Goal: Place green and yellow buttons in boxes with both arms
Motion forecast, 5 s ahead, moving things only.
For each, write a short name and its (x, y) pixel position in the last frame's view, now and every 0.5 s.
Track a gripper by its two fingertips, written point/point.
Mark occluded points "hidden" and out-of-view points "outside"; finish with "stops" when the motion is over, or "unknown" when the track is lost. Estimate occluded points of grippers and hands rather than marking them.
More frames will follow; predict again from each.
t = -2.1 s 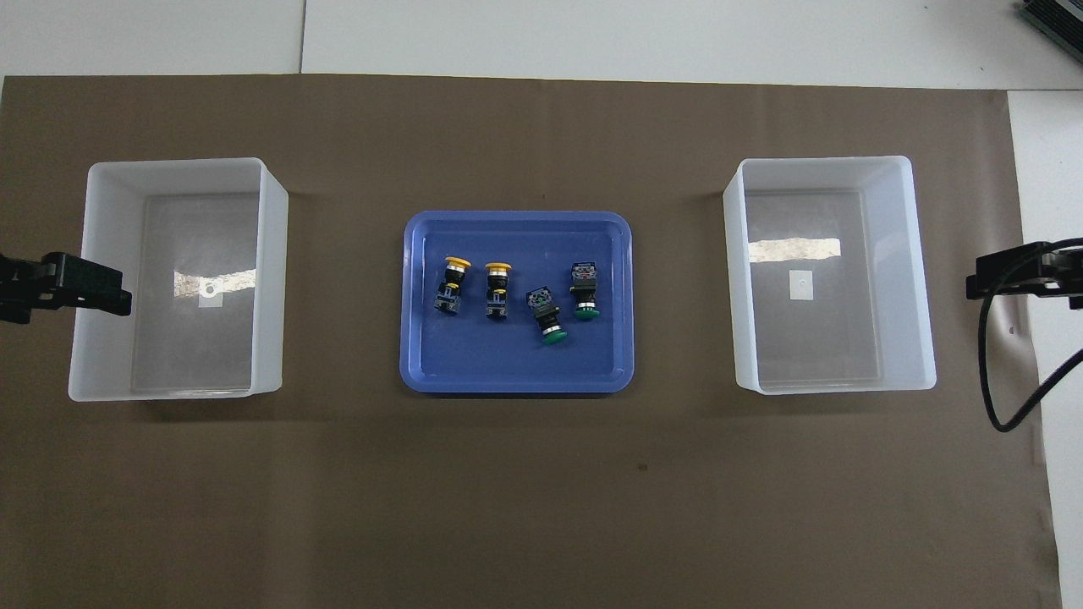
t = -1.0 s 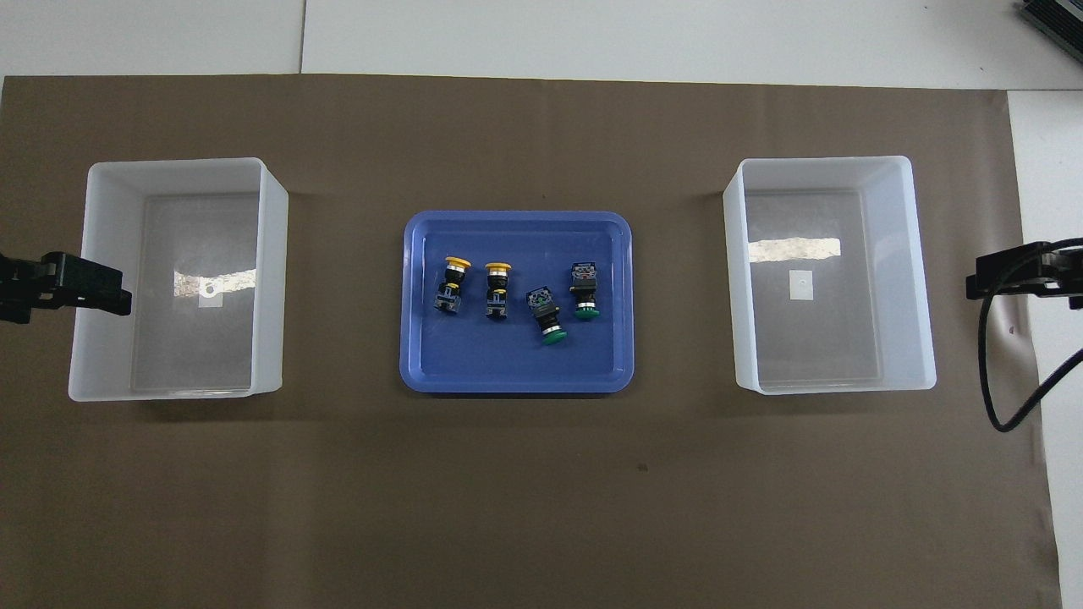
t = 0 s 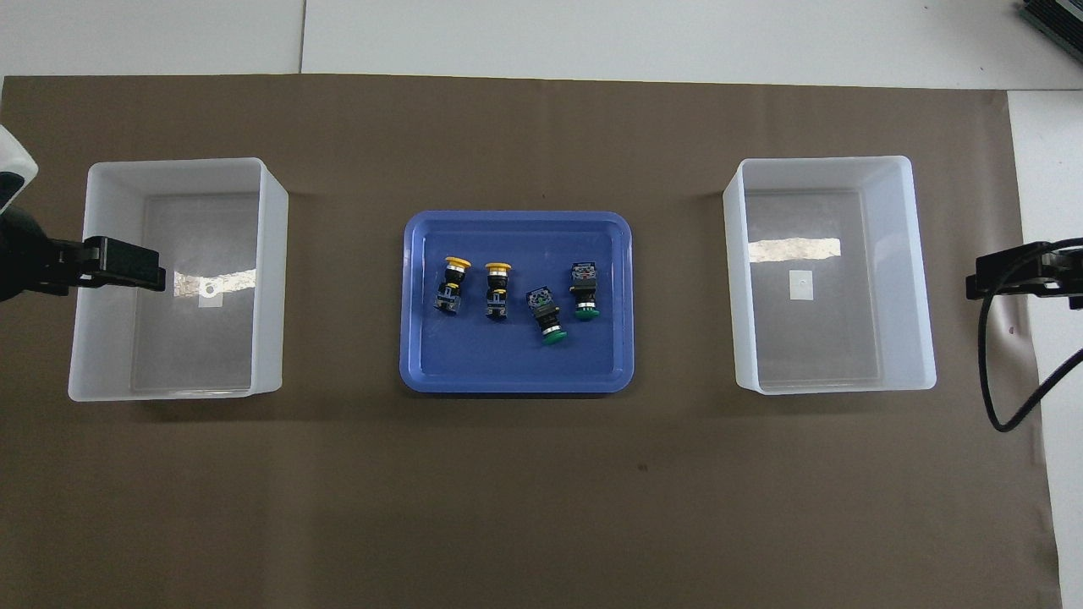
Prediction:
yellow button: (452, 284) (452, 284) (452, 284) (452, 284) (452, 284) (452, 284) (452, 284) (451, 280) (420, 258) (285, 216) (175, 185)
robot's left gripper: (149, 278)/(57, 283) (276, 293)/(195, 287) (400, 296)/(332, 290) (419, 294)/(355, 288) (450, 284)/(390, 282) (467, 284)/(411, 286) (464, 291)/(438, 292) (456, 280)/(435, 282) (369, 242)/(347, 246) (237, 203)/(213, 206) (155, 200)/(129, 200)
robot's right gripper: (1068, 293)/(971, 284) (1068, 293)/(971, 284) (1068, 293)/(971, 284) (1068, 293)/(971, 284) (1068, 293)/(971, 284) (1068, 293)/(971, 284) (1068, 293)/(971, 284) (1033, 278)/(939, 273) (807, 242)/(731, 242) (657, 238)/(592, 243) (599, 253)/(541, 262)

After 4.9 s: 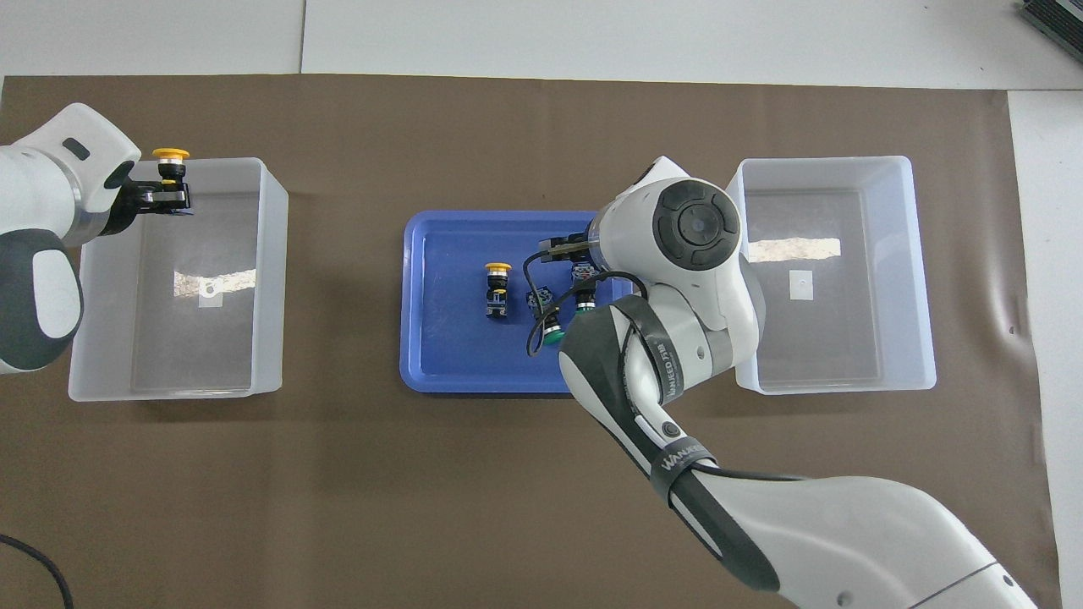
yellow button: (173, 181) (184, 203) (204, 208) (210, 213) (210, 217) (210, 217) hidden hidden (210, 217) stops
green button: (584, 289) (584, 289) (584, 289) (602, 279) (689, 236) (770, 234) (824, 272) (821, 273) (819, 274) (819, 274) hidden
robot's left gripper: (160, 197)/(135, 197) (187, 216)/(164, 215) (212, 218)/(190, 217) (224, 204)/(162, 201) (216, 200)/(145, 193) (319, 216)/(250, 209) (429, 247)/(363, 245) (509, 275)/(448, 278) (522, 280)/(464, 285) (504, 288)/(474, 291) (439, 253)/(417, 256)
robot's right gripper: (602, 249)/(543, 257) (609, 259)/(553, 269) (595, 272)/(568, 278) (600, 257)/(574, 261) (738, 208)/(708, 210) (837, 228)/(810, 232) (832, 251)/(807, 255) (840, 251)/(801, 257) (850, 241)/(791, 251) (809, 232)/(743, 242) (704, 252)/(640, 263)

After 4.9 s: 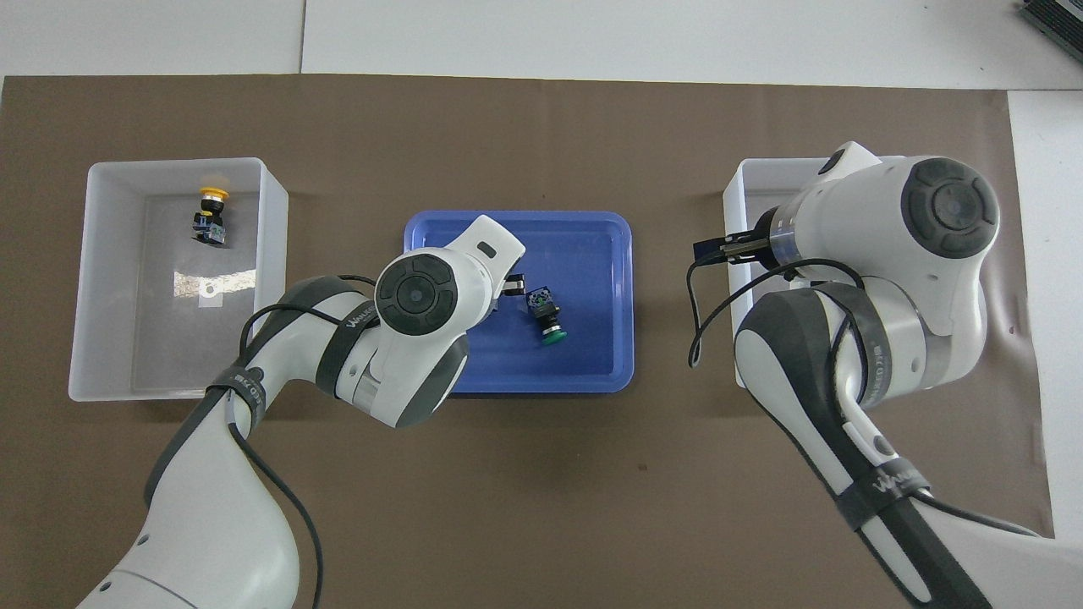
yellow button: hidden (254, 225) (158, 219) (157, 214) (162, 209) (169, 206) (177, 225) stops
green button: (547, 315) (547, 315) hidden hidden (562, 294) (708, 234) (774, 235) (816, 283) (802, 300) stops
robot's left gripper: (465, 263)/(444, 267) (270, 226)/(246, 231) (166, 218)/(140, 221) (148, 221)/(124, 222) (170, 209)/(147, 210) (178, 203)/(153, 203) (192, 194)/(127, 194) (184, 212)/(115, 212) (173, 254)/(94, 250) (181, 256)/(93, 253) (145, 223)/(50, 218)
robot's right gripper: (724, 250)/(660, 260) (607, 268)/(548, 284) (566, 297)/(511, 314) (558, 299)/(523, 309) (575, 276)/(549, 281) (755, 216)/(726, 216) (832, 257)/(805, 258) (813, 281)/(787, 282) (813, 286)/(783, 287) (852, 256)/(789, 256) (911, 252)/(839, 245)

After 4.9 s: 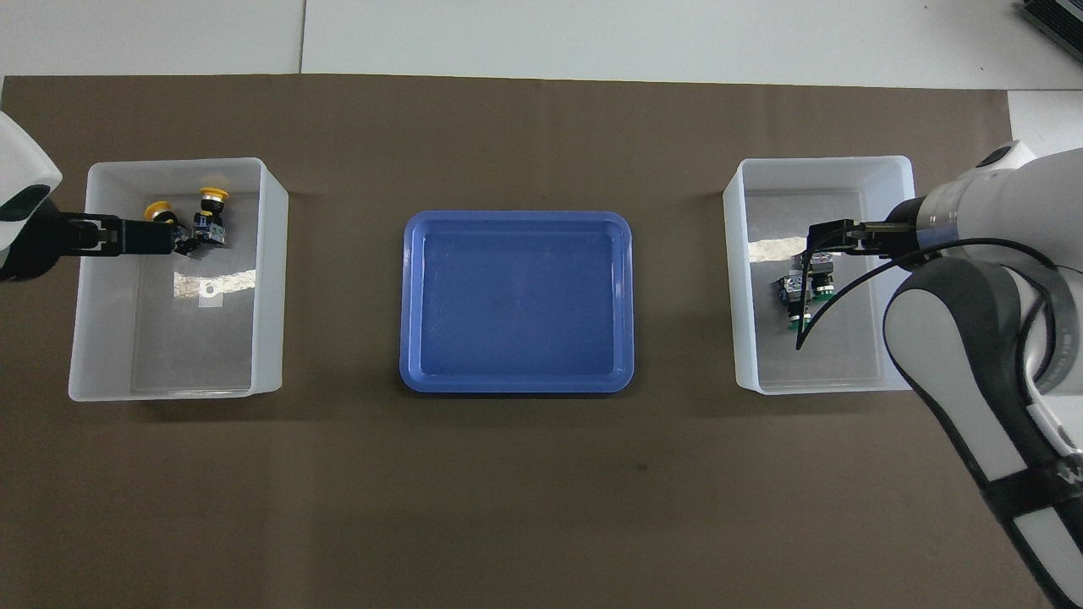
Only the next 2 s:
robot's left gripper: (151, 226)/(56, 221) (141, 216)/(48, 208) (140, 284)/(49, 275) (140, 289)/(49, 280) (122, 288)/(28, 280)
robot's right gripper: (900, 248)/(830, 240) (1004, 264)/(918, 257) (1057, 275)/(964, 274) (1067, 275)/(971, 277) (1063, 280)/(968, 283)

